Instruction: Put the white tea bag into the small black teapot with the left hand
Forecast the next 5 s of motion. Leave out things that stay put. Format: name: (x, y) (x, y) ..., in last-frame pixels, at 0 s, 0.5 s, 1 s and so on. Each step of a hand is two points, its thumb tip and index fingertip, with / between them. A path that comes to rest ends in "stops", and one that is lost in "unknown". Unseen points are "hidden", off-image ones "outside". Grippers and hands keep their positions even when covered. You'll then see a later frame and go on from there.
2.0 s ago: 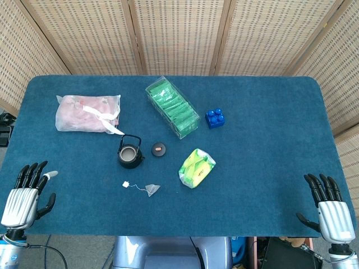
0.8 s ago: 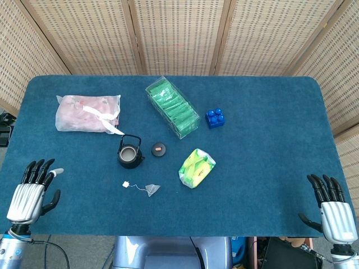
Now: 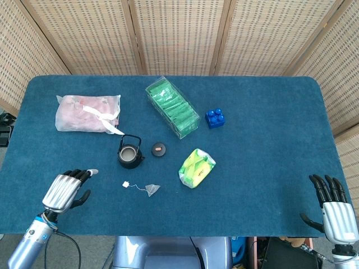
left robot hand: (89, 191)/(97, 171) (105, 188)/(112, 177) (111, 187)/(117, 178) (116, 187)/(120, 178) (120, 187)/(124, 178) (122, 189)/(126, 181) (123, 189)/(126, 182) (124, 189)/(128, 183) (127, 188)/(129, 184) (128, 187)/(129, 184) (130, 187)/(130, 184)
right robot hand: (301, 214)/(310, 176) (303, 215)/(313, 177) (304, 215)/(314, 177) (305, 216)/(316, 178) (307, 216)/(319, 179) (309, 217)/(320, 179) (310, 217)/(323, 180) (311, 218)/(324, 181) stops

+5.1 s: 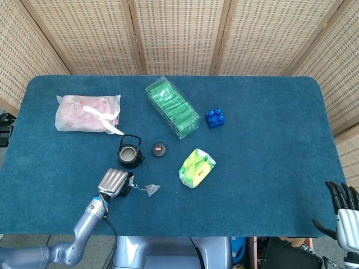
white tea bag: (151, 189) (151, 189) (150, 185) (138, 162) (142, 161) (140, 162) (136, 160) (129, 156) (123, 152) stops
left robot hand: (131, 187)/(131, 184) (131, 181)/(131, 179) (132, 170)/(131, 167) (132, 160)/(132, 156) (126, 144)/(126, 141) (123, 141)/(122, 139) (117, 140)/(116, 137) (111, 137)/(111, 134) (108, 138)/(108, 136) (116, 159)/(116, 156) (117, 175)/(117, 173)

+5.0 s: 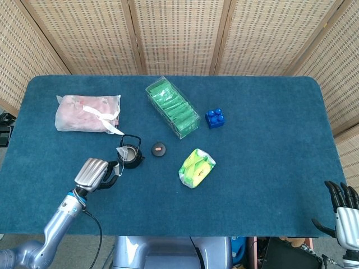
left robot hand: (117, 176)/(117, 174) (114, 178)/(121, 163) (103, 175)/(115, 156) (103, 171)/(117, 154) (110, 170)/(123, 155) (114, 170)/(126, 155) (110, 169)/(123, 152) (104, 169)/(118, 151) (111, 172)/(124, 157) (113, 170)/(123, 157) (113, 168)/(124, 154)

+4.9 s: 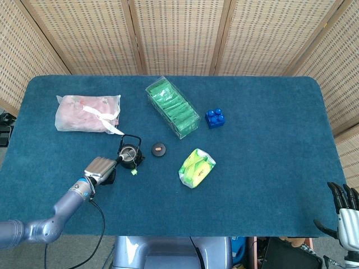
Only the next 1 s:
left robot hand: (115, 170)/(126, 157) (105, 161)/(118, 143) (69, 169)/(76, 145)
right robot hand: (315, 220)/(328, 183) (314, 219)/(327, 182) (308, 215)/(319, 177)

